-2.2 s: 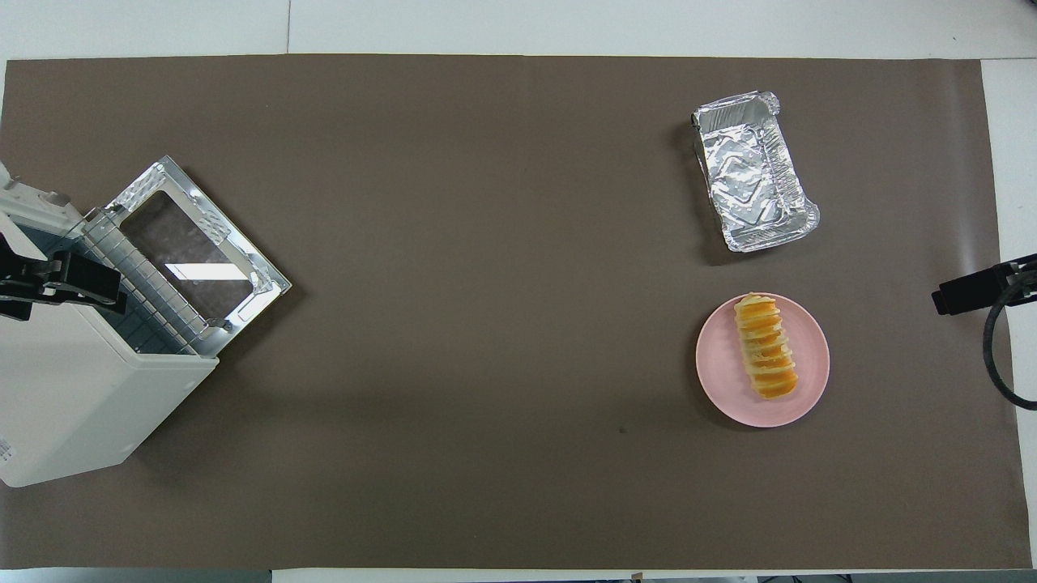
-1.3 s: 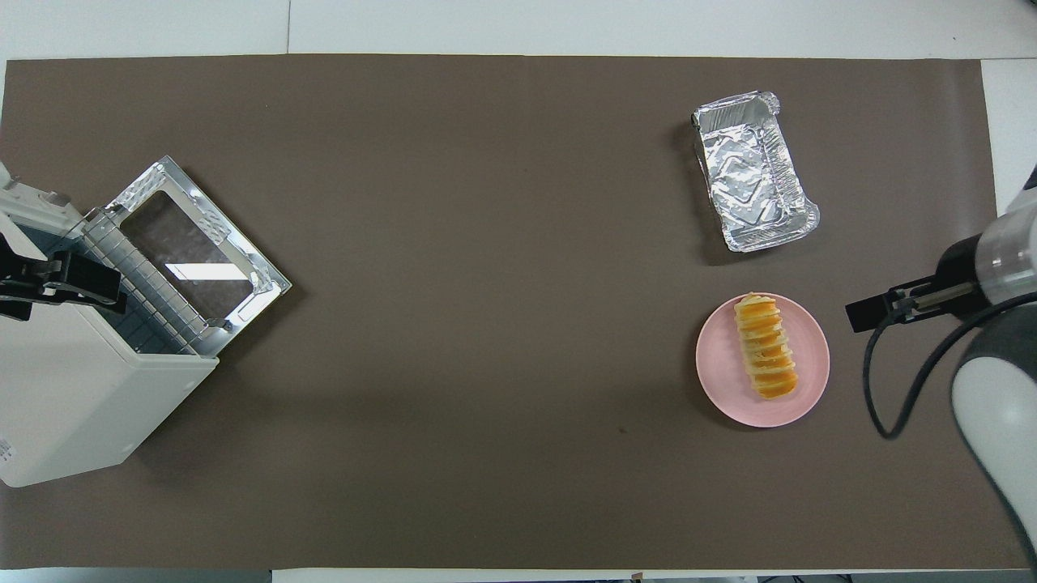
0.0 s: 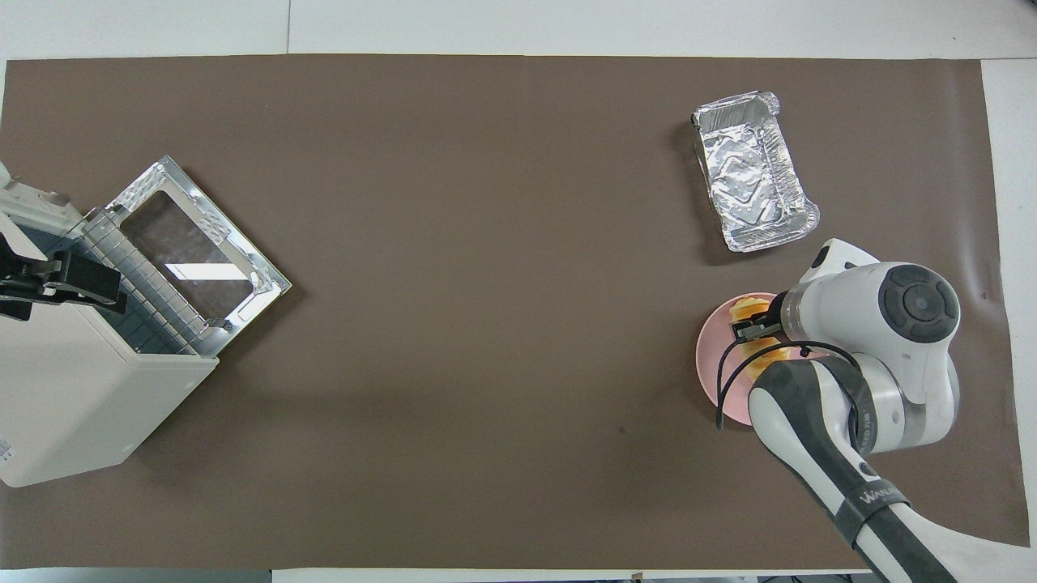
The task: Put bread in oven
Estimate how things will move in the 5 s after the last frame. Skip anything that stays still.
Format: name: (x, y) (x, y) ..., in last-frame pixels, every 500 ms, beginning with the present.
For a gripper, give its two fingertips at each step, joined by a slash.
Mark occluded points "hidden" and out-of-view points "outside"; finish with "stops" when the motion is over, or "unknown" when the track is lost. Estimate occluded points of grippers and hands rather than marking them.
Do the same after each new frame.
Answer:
golden bread loaf: (765, 347) (767, 340) (799, 261) (768, 194) (741, 183) (742, 185) (742, 184) (739, 188) (707, 210) (568, 257) (466, 293)
aluminium foil tray: (753, 172) (753, 172) (753, 172) (753, 172) (754, 173) (757, 178) (756, 178) (754, 182) (721, 201) (579, 251) (474, 290)
robot's right gripper: (773, 317)/(740, 327) (764, 317)/(755, 319) (798, 223)/(787, 226) (765, 159)/(756, 162) (740, 152)/(728, 156) (784, 139)/(736, 152) (821, 122)/(773, 142) (786, 152)/(774, 157) (751, 165)/(750, 166) (555, 223)/(554, 224) (515, 274)/(514, 274)

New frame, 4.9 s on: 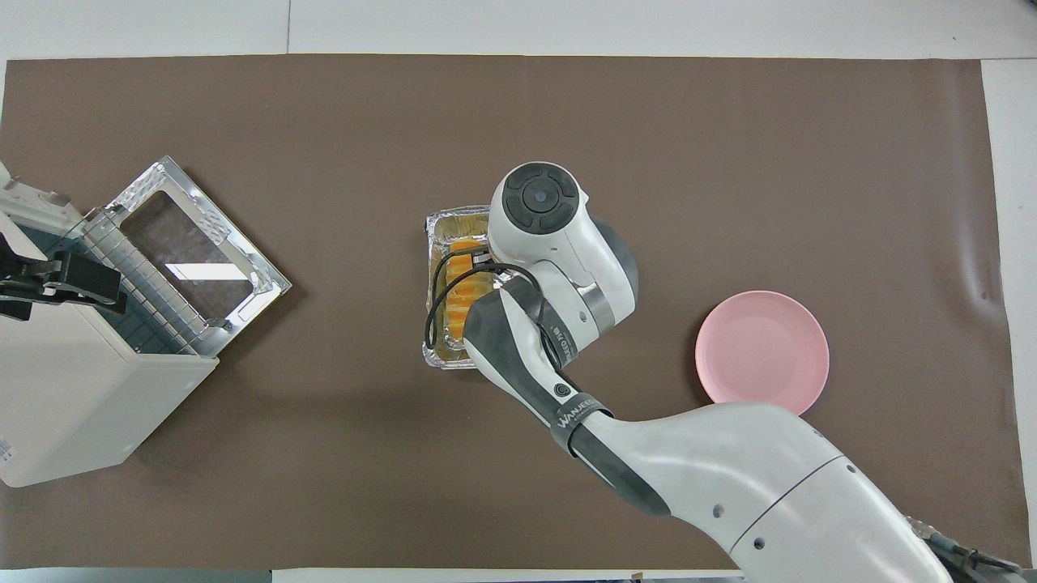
robot's left gripper: (115, 303)/(24, 309) (115, 303)/(24, 309) (115, 303)/(24, 309) (115, 303)/(24, 309) (122, 298)/(32, 303) (305, 262)/(219, 261) (510, 233)/(442, 244) (546, 282)/(487, 290) (553, 307)/(502, 312) (536, 317)/(509, 319) (503, 309)/(502, 309)
robot's right gripper: (517, 265)/(516, 265) (548, 269)/(519, 269) (732, 186)/(658, 187) (899, 219)/(812, 230) (956, 268)/(864, 276) (997, 276)/(903, 279) (1024, 280)/(926, 283) (1013, 273)/(920, 287) stops

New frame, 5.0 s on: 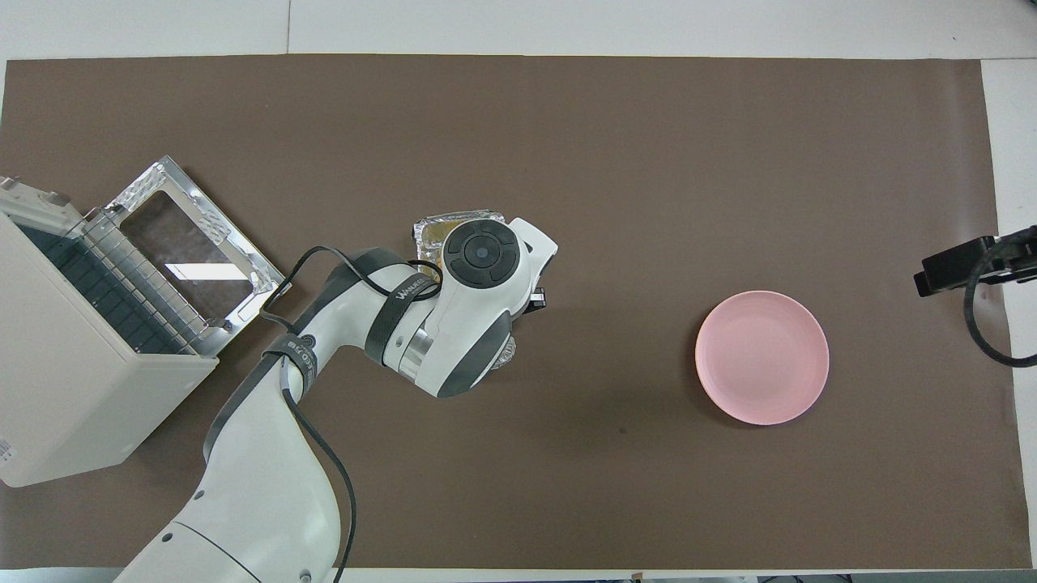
golden bread loaf: (460, 293) (353, 247) (203, 225) (151, 246) (105, 266) (110, 277) (107, 284) stops
aluminium foil tray: (465, 291) (354, 244) (206, 223) (149, 245) (107, 262) (110, 270) stops
robot's left gripper: (502, 309)/(501, 309) (419, 240)/(418, 241) (266, 205)/(264, 205) (198, 219)/(197, 220) (159, 235)/(158, 236) (164, 252)/(164, 253) (162, 263)/(161, 264) (158, 271)/(157, 271) (162, 267)/(149, 278) (164, 211)/(110, 250) (183, 173)/(117, 213)

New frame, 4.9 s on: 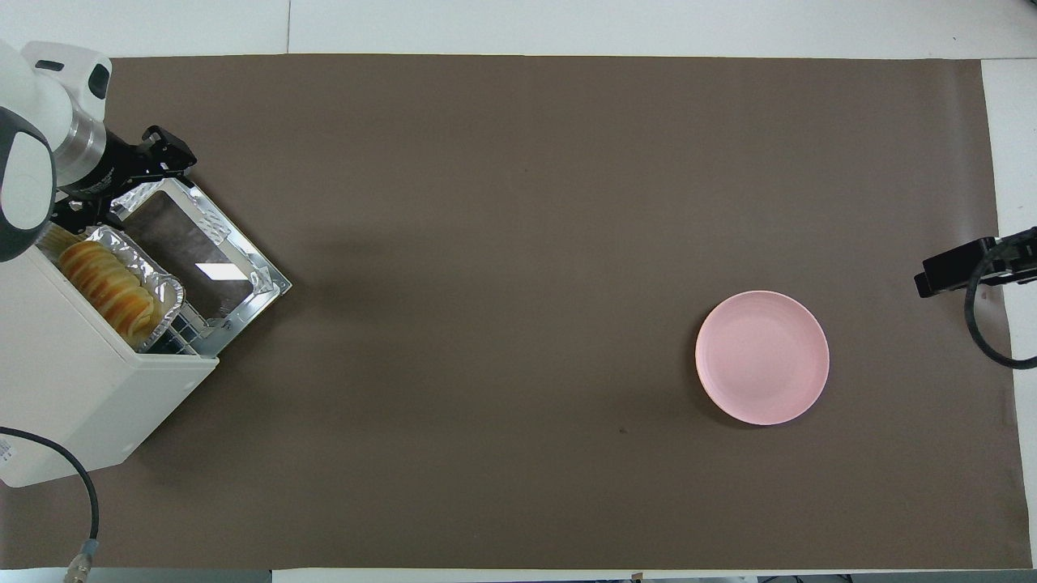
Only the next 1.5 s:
robot's left gripper: (182, 180)/(118, 219) (132, 215)/(43, 230) (93, 290)/outside (129, 294)/(36, 295)

